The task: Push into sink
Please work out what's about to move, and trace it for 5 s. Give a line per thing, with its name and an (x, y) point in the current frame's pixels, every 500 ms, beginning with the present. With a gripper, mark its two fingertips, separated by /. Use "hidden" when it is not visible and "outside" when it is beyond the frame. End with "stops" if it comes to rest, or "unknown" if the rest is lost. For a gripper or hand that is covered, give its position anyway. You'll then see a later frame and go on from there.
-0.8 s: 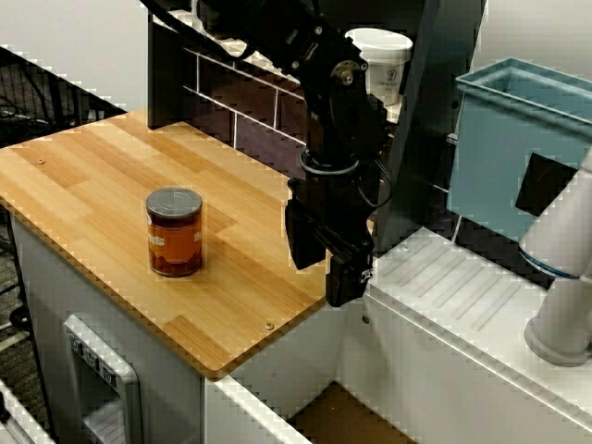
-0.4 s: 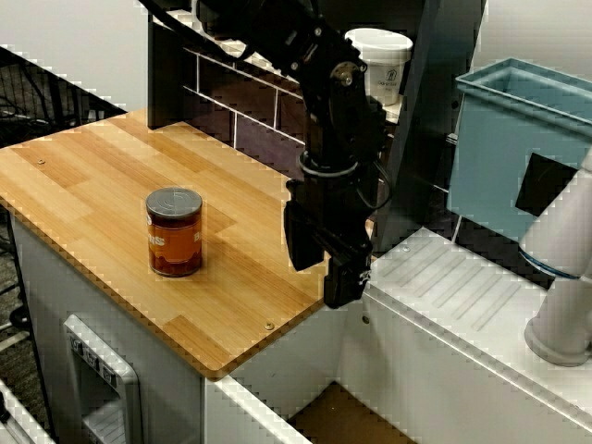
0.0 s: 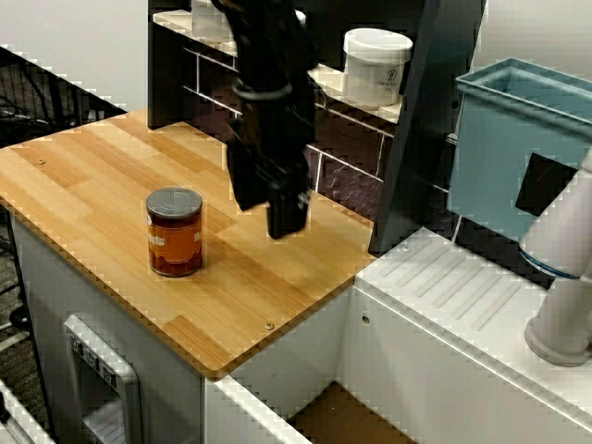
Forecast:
orange can of beans: (175, 232) (175, 232) (175, 232) (175, 232) (179, 234) (216, 245) (280, 258) (333, 295) (352, 380) (358, 399) (362, 410)
black robot gripper: (251, 205)/(285, 233) (162, 128)/(186, 143) (84, 126)/(113, 145) (68, 160)/(98, 185) (97, 198)/(127, 224) (138, 216)/(170, 242) (194, 223)/(230, 251) (238, 229)/(277, 259) (263, 241)/(300, 272) (285, 268)/(321, 305) (298, 285)/(333, 325)

